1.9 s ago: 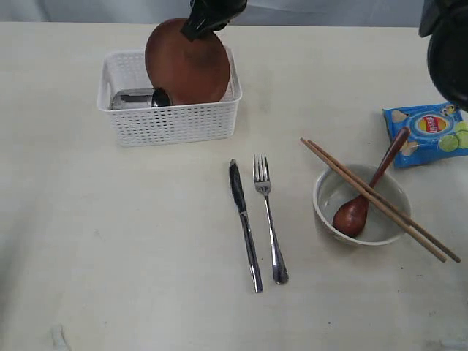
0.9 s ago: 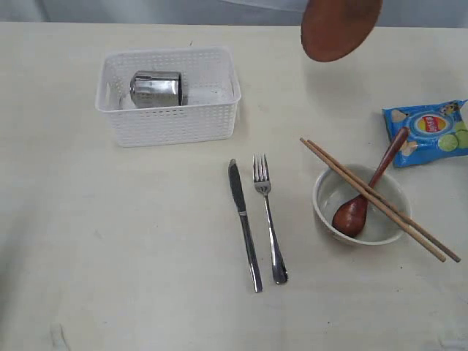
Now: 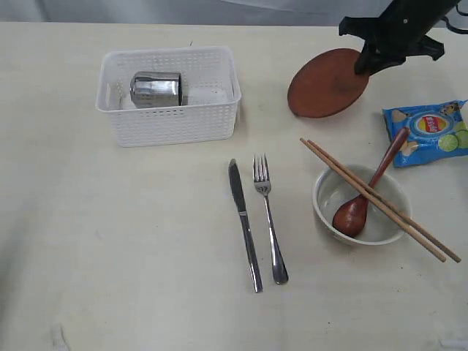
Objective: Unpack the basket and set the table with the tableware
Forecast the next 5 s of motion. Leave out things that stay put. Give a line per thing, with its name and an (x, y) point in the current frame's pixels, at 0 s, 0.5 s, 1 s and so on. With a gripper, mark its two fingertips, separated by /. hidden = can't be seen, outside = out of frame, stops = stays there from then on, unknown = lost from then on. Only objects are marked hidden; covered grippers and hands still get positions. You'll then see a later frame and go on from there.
brown round plate: (328, 83) (337, 97) (338, 104) (336, 112) stops
blue chip bag: (429, 133) (429, 133) (429, 133) (429, 133) (429, 133) (429, 133) (432, 134) (443, 129) (413, 79) (373, 85) (343, 106)
robot's right gripper: (355, 77)/(362, 78) (368, 96)/(377, 98) (374, 109)/(379, 109) (371, 112)/(381, 113) (381, 82)/(410, 85) outside (448, 126)/outside (464, 136)/(465, 136) (439, 70)/(439, 70) (354, 77)/(354, 77) (357, 99)/(358, 99)

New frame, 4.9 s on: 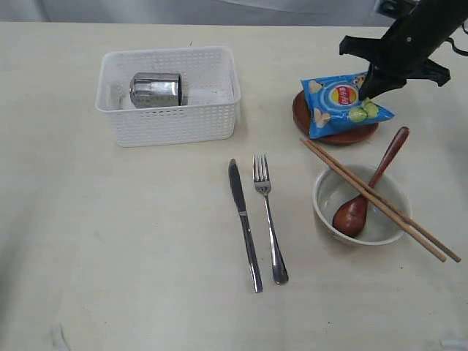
steel cup: (156, 91) (156, 91) (156, 91) (156, 91) (155, 91) (147, 91) (140, 91) (133, 90) (129, 90) (125, 88) (167, 44)
white plastic basket: (170, 97) (170, 97) (170, 97) (170, 97) (168, 97) (158, 97) (148, 97) (143, 97) stops
robot's right gripper: (360, 99)/(360, 99) (344, 98)/(363, 104) (332, 49)/(362, 59) (173, 51)/(207, 68) (150, 59)/(184, 74) (139, 72)/(172, 86) (127, 55)/(161, 64) (131, 82)/(166, 88) (116, 84)/(150, 94) (107, 82)/(111, 83) (130, 35)/(134, 35)

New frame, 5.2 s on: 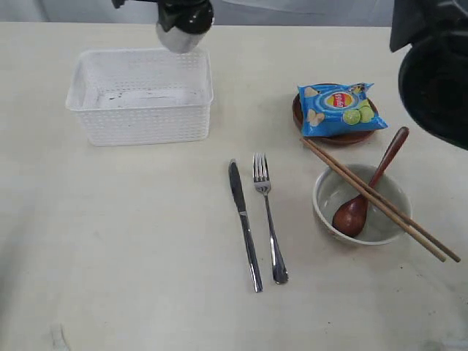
steel cup: (184, 26) (240, 52) (257, 77) (241, 102) (240, 109) (235, 111) stops
white plastic basket: (142, 97) (142, 97) (142, 97) (142, 97) (142, 97) (137, 96) (131, 96) (131, 96) (112, 109) (82, 141) (75, 156)
robot's right gripper: (169, 28)/(172, 27) (224, 37)/(228, 36) (231, 86)/(234, 86) (221, 104)/(225, 103) (223, 111)/(226, 110) (211, 114)/(241, 108) (192, 56)/(225, 53) (182, 64)/(213, 64) (169, 70)/(171, 70) (112, 90)/(114, 89) (78, 70)/(100, 53)

